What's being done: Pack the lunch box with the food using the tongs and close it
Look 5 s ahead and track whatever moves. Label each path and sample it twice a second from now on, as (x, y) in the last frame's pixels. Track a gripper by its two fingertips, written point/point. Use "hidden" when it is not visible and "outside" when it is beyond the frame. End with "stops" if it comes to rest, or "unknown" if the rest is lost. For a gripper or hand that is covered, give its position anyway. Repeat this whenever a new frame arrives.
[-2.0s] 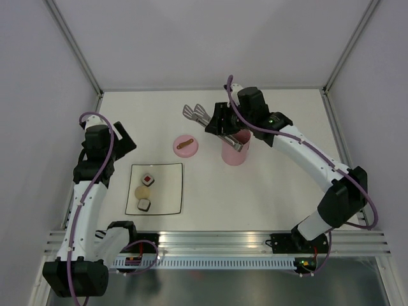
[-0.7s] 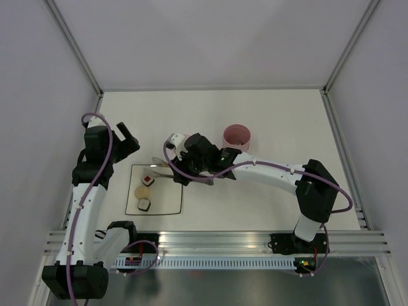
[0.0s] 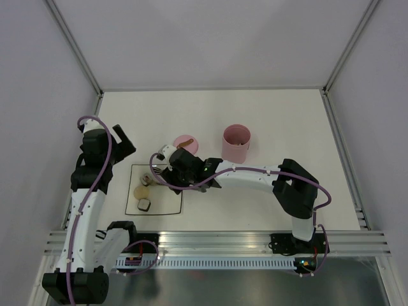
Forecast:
metal tongs: (173, 180) (167, 182) (163, 183) (162, 185) (164, 187) (174, 182) (201, 140) (252, 132) (257, 145) (254, 145) (253, 145)
sushi piece with red centre: (147, 180) (147, 180) (146, 179) (146, 178) (146, 177) hidden (187, 124) (240, 117) (243, 131) (240, 132) (238, 141)
robot's right gripper: (171, 187)/(179, 178) (164, 183)/(173, 175) (160, 189)/(170, 180) (158, 190)/(169, 181) (161, 190)/(170, 183) (170, 187)/(176, 182) (195, 144)/(202, 141) (252, 131)/(261, 130) (253, 147)/(261, 146) (249, 146)/(259, 145) (246, 146)/(258, 144)

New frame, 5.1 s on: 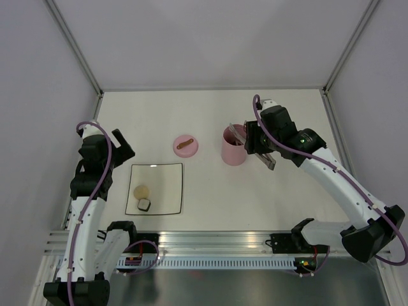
metal tongs: (253, 145) (227, 135) (188, 171) (174, 191) (171, 199) (172, 205) (171, 205) (170, 205) (173, 202) (206, 173) (253, 138)
white-topped sushi piece: (144, 205) (144, 205) (144, 205) (144, 205) (144, 205) (144, 205) (144, 205) (144, 205) (146, 201) (183, 163) (237, 119)
robot's left gripper: (107, 157)/(128, 146) (107, 157)/(128, 146) (102, 159)/(123, 146) stops
robot's right gripper: (245, 146)/(258, 144) (226, 137)/(237, 133) (183, 178)/(190, 170) (170, 204)/(175, 194) (169, 205)/(175, 195) (171, 212)/(176, 201) (171, 213)/(177, 201) (169, 211)/(175, 201) (171, 209)/(175, 202) (194, 181)/(199, 175) (258, 135)/(266, 134)

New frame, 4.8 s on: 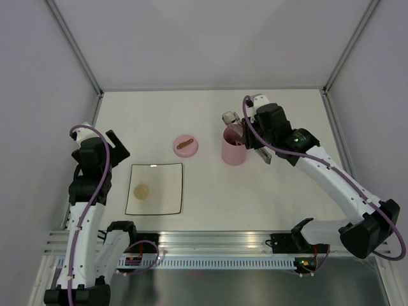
metal tongs: (245, 136) (262, 140) (258, 145) (250, 149) (207, 169) (179, 185) (173, 192) (169, 192) (167, 194) (168, 193) (200, 153)
white-topped sushi piece: (229, 118) (245, 121) (238, 130) (237, 139) (238, 141) (238, 142) (238, 142) (238, 142) (238, 142) (238, 142) hidden
round tan food piece: (142, 191) (142, 191) (142, 191) (142, 191) (142, 191) (142, 191) (142, 191) (142, 191) (142, 191) (142, 189) (175, 140)
robot's right gripper: (242, 139)/(250, 137) (257, 143)/(265, 142) (252, 148)/(263, 145) (248, 148)/(260, 145) (198, 170)/(206, 161) (174, 199)/(179, 188) (171, 198)/(176, 186) (168, 199)/(173, 188) (166, 202)/(171, 191) (167, 198)/(171, 191) (196, 158)/(201, 153)

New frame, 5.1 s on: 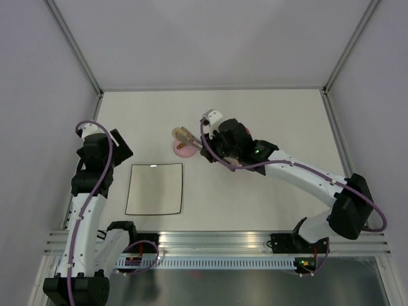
metal tongs: (203, 148) (245, 136) (258, 148) (257, 151) (244, 150) (229, 152) (275, 128) (284, 159) (274, 156) stops
round tan food piece: (179, 134) (226, 114) (236, 128) (237, 134) (233, 137) (231, 140) stops
robot's left gripper: (104, 159)/(125, 147) (126, 155)/(147, 146) (137, 154)/(158, 147) (136, 154)/(158, 147) (136, 154)/(158, 147) (135, 151)/(157, 144) (134, 151)/(155, 144) (134, 153)/(156, 145) (135, 154)/(157, 146) stops
robot's right gripper: (201, 153)/(206, 148) (258, 132)/(265, 131) (254, 149)/(260, 147) (252, 153)/(262, 151) (250, 150)/(261, 146) (218, 160)/(225, 154) (269, 128)/(277, 127) (280, 157)/(288, 159) (269, 154)/(278, 156) (265, 159)/(279, 163) (261, 148)/(282, 152)

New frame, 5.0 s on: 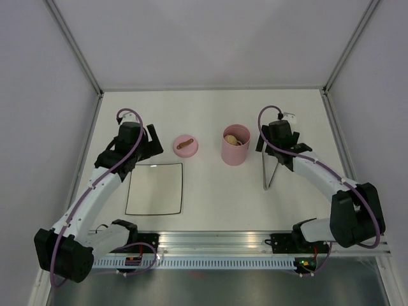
pink lid with brown strap: (186, 146) (186, 146) (186, 146) (186, 146) (186, 146) (186, 146) (186, 146) (184, 147) (184, 138) (207, 121) (235, 124)
robot's left gripper: (138, 152)/(159, 145) (132, 128)/(153, 119) (131, 126)/(153, 119) (136, 126)/(157, 121) (154, 130)/(174, 131) (178, 139)/(192, 145) (183, 142)/(191, 146) (185, 142)/(185, 142) (186, 134)/(186, 134) (205, 109)/(205, 109) (239, 123)/(239, 123)
robot's right gripper: (262, 145)/(282, 150) (276, 102)/(300, 106) (272, 106)/(296, 109) (217, 107)/(238, 100) (198, 115)/(218, 111) (274, 106)/(295, 112) (277, 114)/(298, 120) (279, 115)/(301, 123) (283, 117)/(304, 126) (285, 120)/(307, 129) (293, 123)/(314, 134)

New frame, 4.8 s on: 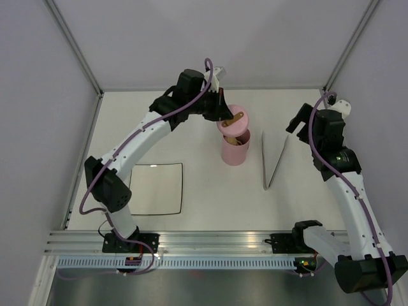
pink lid with brown strap: (233, 120) (239, 131) (238, 132) (237, 133) (234, 133) (229, 133) stops
pink cylindrical lunch box: (236, 145) (236, 145) (236, 145) (235, 145) (233, 144) (228, 144) stops
robot's left gripper: (232, 116)/(232, 116) (241, 128)/(241, 128) (238, 128)/(238, 128) (237, 130)/(237, 130) (234, 128)/(234, 128) (229, 129)/(229, 129) (227, 129)/(227, 129) (227, 127)/(227, 127) (222, 129)/(222, 129) (225, 128)/(225, 128) (227, 129)/(227, 129)
robot's right gripper: (293, 121)/(314, 131) (290, 129)/(311, 138) (287, 131)/(308, 139) (283, 132)/(304, 140) (265, 128)/(284, 133) (264, 128)/(282, 132) stops

